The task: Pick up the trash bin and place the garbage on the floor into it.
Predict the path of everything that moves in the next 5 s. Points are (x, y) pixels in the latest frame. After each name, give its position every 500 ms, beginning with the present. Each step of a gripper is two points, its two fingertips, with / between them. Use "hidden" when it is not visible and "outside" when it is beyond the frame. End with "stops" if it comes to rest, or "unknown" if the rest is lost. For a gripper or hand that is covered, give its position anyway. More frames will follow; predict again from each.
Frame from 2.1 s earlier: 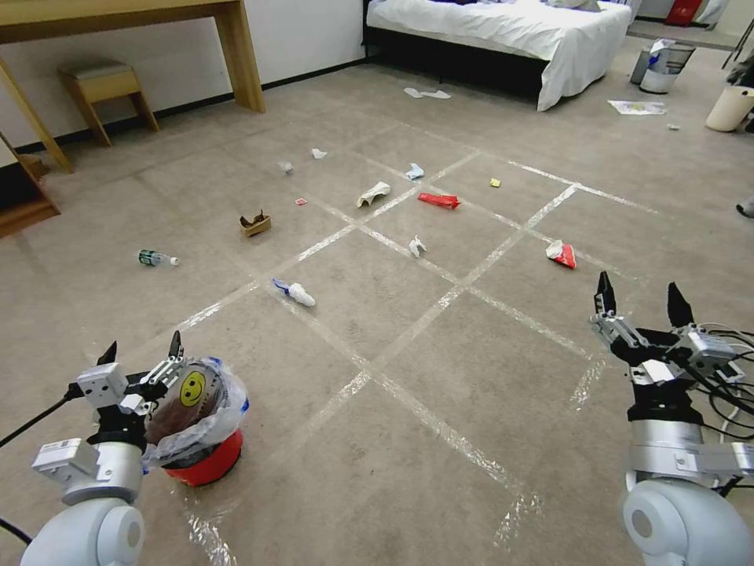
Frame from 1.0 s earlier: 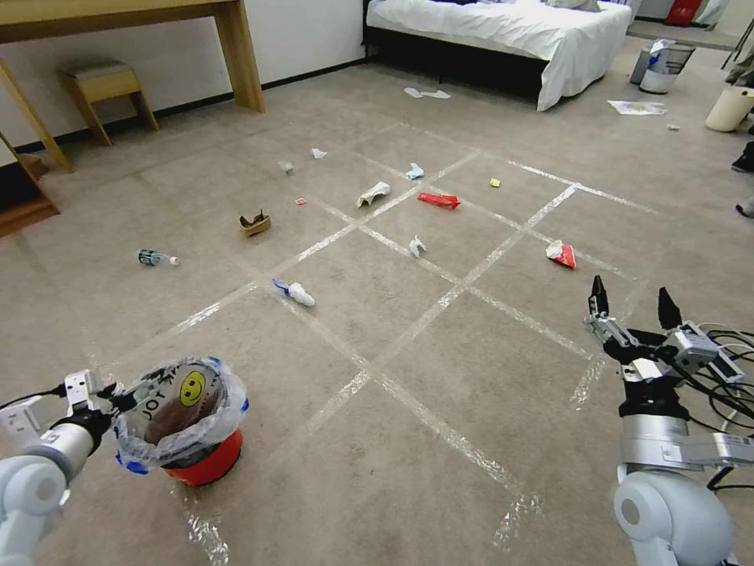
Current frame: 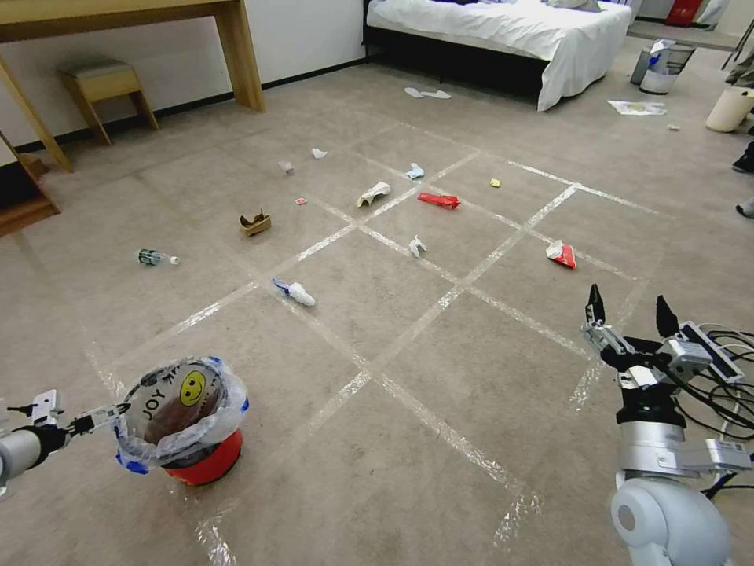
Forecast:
red trash bin with plastic liner: (185, 421) (185, 421) (185, 421) (185, 421) (184, 422) (183, 423) (185, 394) (185, 387) (186, 406) stops
robot's left gripper: (86, 423)/(131, 406) (91, 437)/(135, 418) (102, 434)/(144, 415) (114, 434)/(152, 416) (134, 429)/(151, 421) (138, 420)/(138, 420) (138, 390)/(138, 390) (128, 395)/(128, 395) (130, 414)/(130, 414) stops
robot's right gripper: (663, 301)/(597, 288) (657, 302)/(592, 289) (652, 301)/(588, 289) (657, 300)/(593, 288) (659, 301)/(595, 289) (658, 302)/(594, 290) (667, 299)/(602, 286) (670, 293)/(604, 279) (667, 287)/(600, 275) stops

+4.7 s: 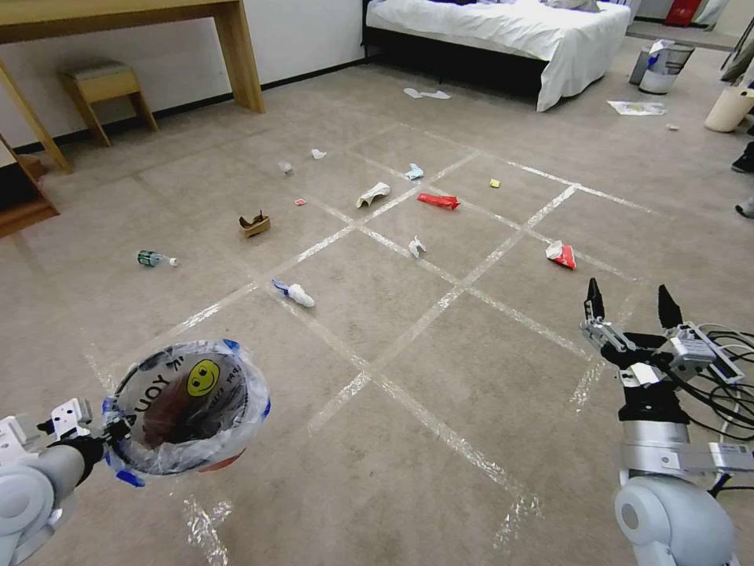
crumpled white tissue: (417, 248) (418, 262) (422, 277) (425, 295) (428, 314) (430, 329) (431, 335) (432, 341) (434, 356) (437, 383) (440, 406)
long red wrapper: (439, 200) (442, 211) (445, 222) (449, 235) (454, 249) (456, 258) (457, 262) (458, 267) (460, 277) (464, 294) (467, 309)
robot's right gripper: (665, 290)/(595, 283) (663, 290)/(594, 282) (662, 292)/(593, 284) (663, 295)/(594, 287) (663, 296)/(594, 288) (657, 296)/(590, 288) (655, 295)/(588, 287) stops

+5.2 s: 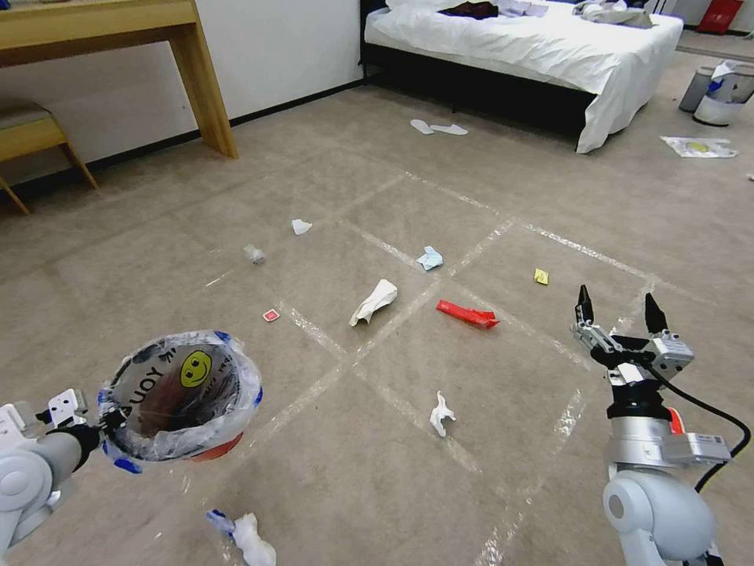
red trash bin with plastic liner: (180, 396) (182, 395) (184, 396) (185, 400) (186, 403) (182, 407) (180, 408) (180, 408) (182, 408) (185, 406) (197, 404)
crumpled white tissue: (441, 415) (443, 421) (444, 424) (444, 424) (444, 424) (444, 424) hidden hidden hidden (462, 390) (449, 304)
robot's left gripper: (129, 409)/(129, 409) (130, 409)/(131, 409) (132, 408)/(132, 408) (135, 411)/(135, 411) (135, 416)/(135, 416) (129, 422)/(129, 422) (128, 422)/(128, 422) (128, 420)/(128, 420) (131, 421)/(131, 421) (133, 420)/(133, 420) (147, 415)/(147, 415)
robot's right gripper: (651, 298)/(586, 289) (651, 299)/(585, 290) (653, 299)/(588, 289) (572, 389)/(525, 367) (498, 454)/(459, 435) (470, 443)/(434, 427) (456, 433)/(422, 420) (450, 433)/(424, 423) (442, 431)/(435, 428) (451, 415)/(451, 415) (439, 303)/(439, 303)

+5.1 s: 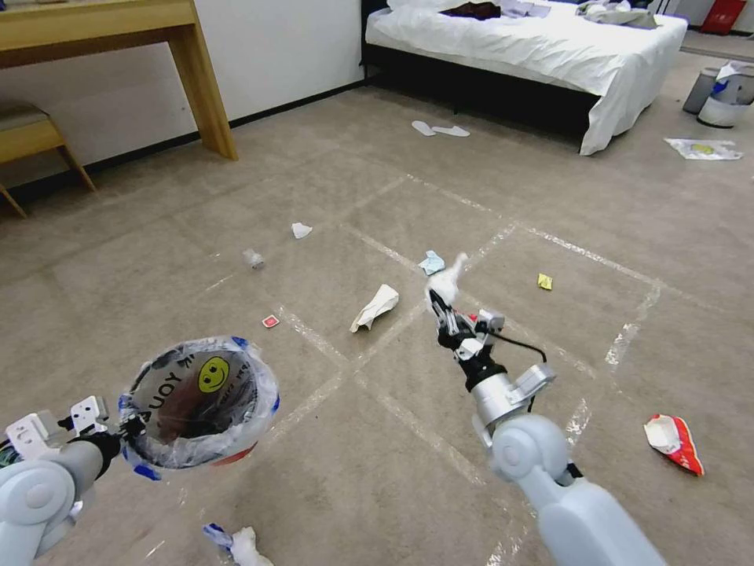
red trash bin with plastic liner: (199, 403) (227, 391) (238, 386) (233, 382) (232, 380) (233, 382) (232, 385) stops
crumpled white tissue: (445, 282) (366, 270) (265, 310) (225, 363) (225, 373) (240, 371) (253, 370) (256, 371) (258, 375) (236, 405) (233, 408)
robot's left gripper: (149, 414)/(149, 414) (177, 401)/(177, 401) (190, 391)/(190, 391) (187, 387)/(187, 387) (187, 384)/(187, 384) (186, 386)/(186, 386) (187, 387)/(187, 387) (187, 389)/(187, 389) stops
robot's right gripper: (432, 289)/(432, 289) (363, 271)/(363, 271) (254, 330)/(254, 331) (205, 391)/(205, 392) (212, 392)/(211, 393) (235, 390)/(235, 390) (251, 388)/(251, 388) (261, 377)/(241, 387) (277, 368)/(229, 393) (282, 374)/(234, 400) (288, 361)/(239, 384)

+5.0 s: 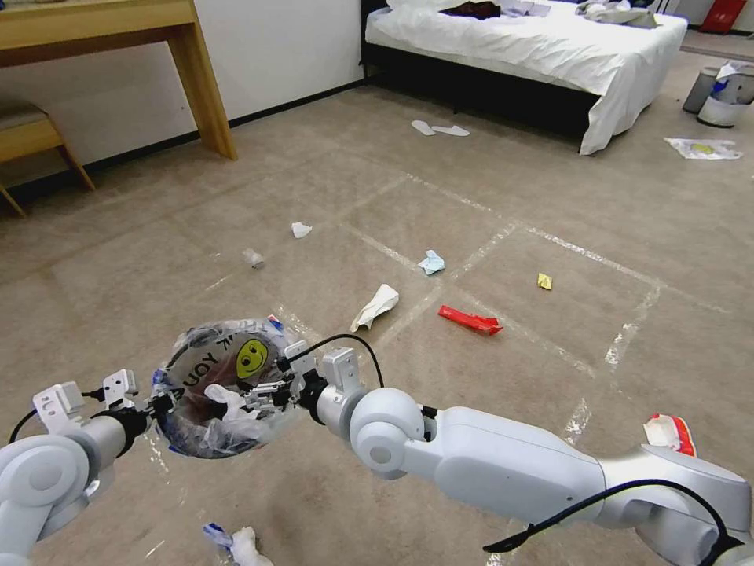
long red wrapper: (471, 321) (471, 321) (471, 321) (471, 321) (471, 321) (471, 321) (471, 321) (471, 321) (475, 333) (481, 356) (489, 385)
robot's right gripper: (288, 361)/(239, 384) (278, 368)/(237, 388) (269, 370)/(243, 383) (310, 358)/(279, 375) (343, 335)/(296, 357) (429, 222)/(380, 231) (696, 198)/(616, 196) (726, 298)/(639, 288) (681, 300)/(606, 291) (672, 304)/(598, 295) (672, 304)/(598, 295)

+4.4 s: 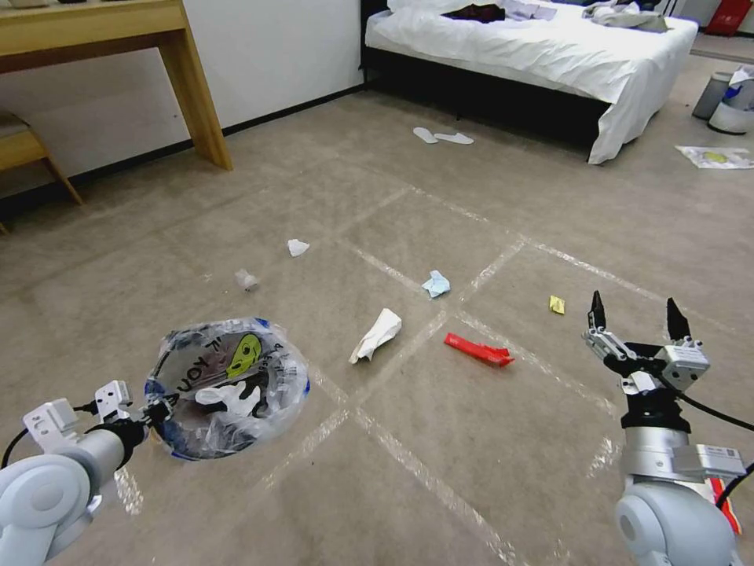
red trash bin with plastic liner: (227, 388) (227, 389) (227, 390) (226, 390) (224, 390) (223, 389) (222, 393) (222, 396) (217, 399) stops
crumpled white tissue: (230, 400) (230, 401) (230, 402) (228, 402) (227, 401) (225, 401) (225, 404) (224, 407) (220, 409) stops
long red wrapper: (479, 350) (488, 379) (496, 408) (497, 411) (498, 413) (498, 416) stops
robot's left gripper: (177, 397)/(177, 396) (176, 397)/(176, 397) (177, 399)/(177, 399) (177, 400)/(177, 400) (177, 398)/(177, 398) (172, 398)/(172, 397) (172, 399)/(173, 399) (173, 404)/(173, 404) (168, 410)/(168, 410) (159, 410)/(159, 410) (159, 409)/(160, 409)
robot's right gripper: (673, 303)/(599, 295) (672, 304)/(598, 295) (673, 304)/(598, 296) (671, 306)/(597, 298) (662, 303)/(590, 295) (652, 299)/(582, 291) (635, 334)/(577, 315) (548, 445)/(522, 406) (527, 442)/(512, 404) (525, 439)/(513, 403) (521, 436)/(511, 404)

